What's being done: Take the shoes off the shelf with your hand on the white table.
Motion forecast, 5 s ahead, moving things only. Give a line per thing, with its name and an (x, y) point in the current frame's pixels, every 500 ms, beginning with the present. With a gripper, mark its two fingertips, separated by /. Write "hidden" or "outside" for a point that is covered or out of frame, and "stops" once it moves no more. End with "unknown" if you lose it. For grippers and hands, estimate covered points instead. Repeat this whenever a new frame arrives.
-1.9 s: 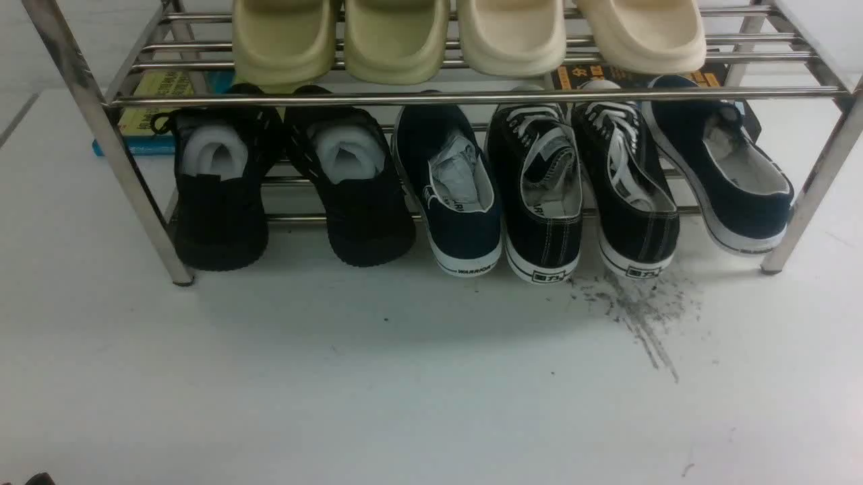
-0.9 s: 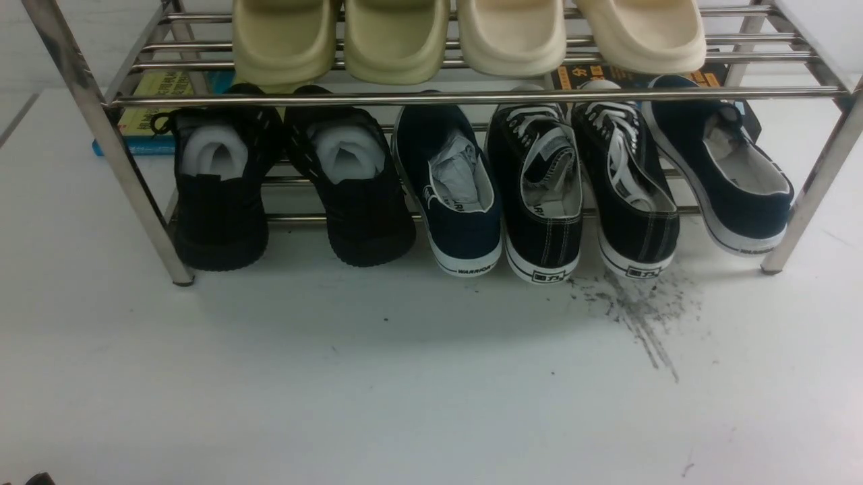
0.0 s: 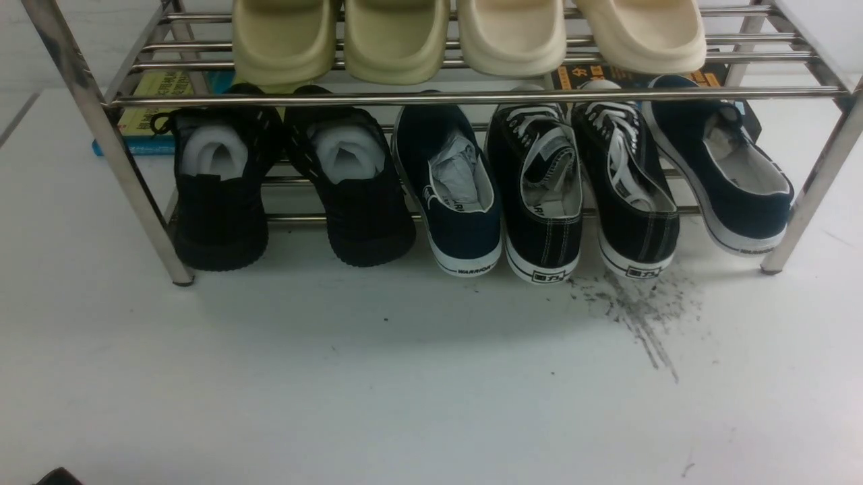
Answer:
black knit sneaker: (222, 178) (222, 178) (222, 178) (222, 178) (222, 178) (221, 176) (218, 181) (200, 245) (239, 393) (276, 414) (291, 413)
black robot gripper: (61, 470)/(77, 484) (105, 454)/(115, 482) (67, 387)/(81, 430) (130, 205)/(143, 262) (191, 89)/(204, 155) (220, 116)/(216, 167) (202, 145)/(197, 178) (178, 162)/(160, 224) (166, 357)/(173, 418) (193, 385)/(218, 445) (192, 379)/(218, 437)

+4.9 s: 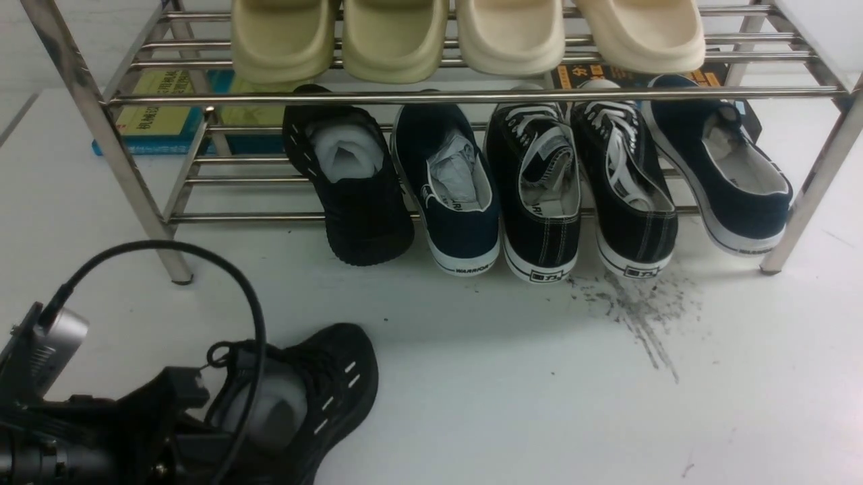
black knit sneaker: (290, 414) (298, 411) (299, 411) (322, 409) stops
black knit sneaker: (351, 176) (351, 176) (351, 176) (351, 176) (351, 176) (351, 176) (351, 176) (352, 185) (334, 212) (386, 321) (441, 384)
black robot gripper: (204, 388)/(232, 447) (146, 341)/(163, 395) (188, 403)/(178, 464) (247, 390)/(255, 470) (243, 275)/(254, 356) (276, 158)/(278, 223) (345, 155)/(330, 192) (350, 169)/(331, 197) (327, 160)/(300, 212) (381, 275)/(348, 343) (475, 382)/(432, 440)

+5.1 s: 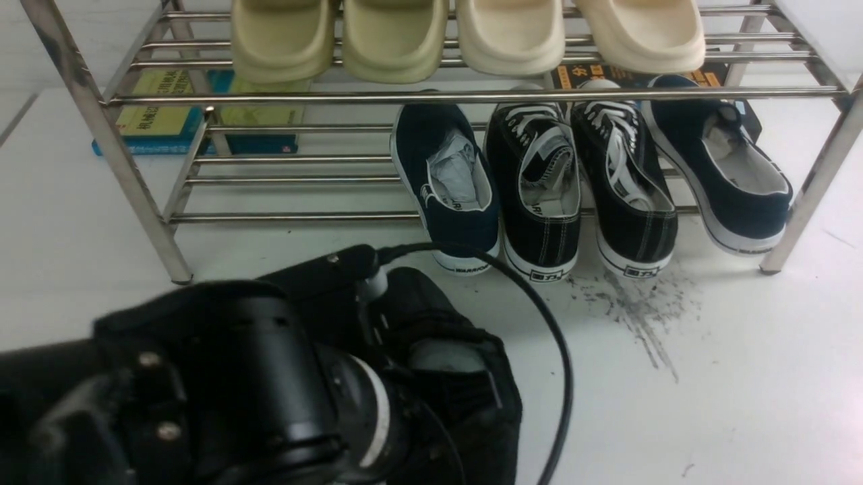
black knit sneaker: (445, 384) (465, 401) (458, 400) stops
black robot gripper: (491, 389)/(445, 445) (508, 406)/(472, 458) (527, 419)/(499, 472) (313, 327)/(305, 369) (291, 418)/(285, 441) (266, 478)/(262, 484) (241, 481)/(241, 484) (156, 477)/(162, 484) (54, 478)/(59, 484) (39, 479)/(45, 484) (34, 480)/(39, 484)

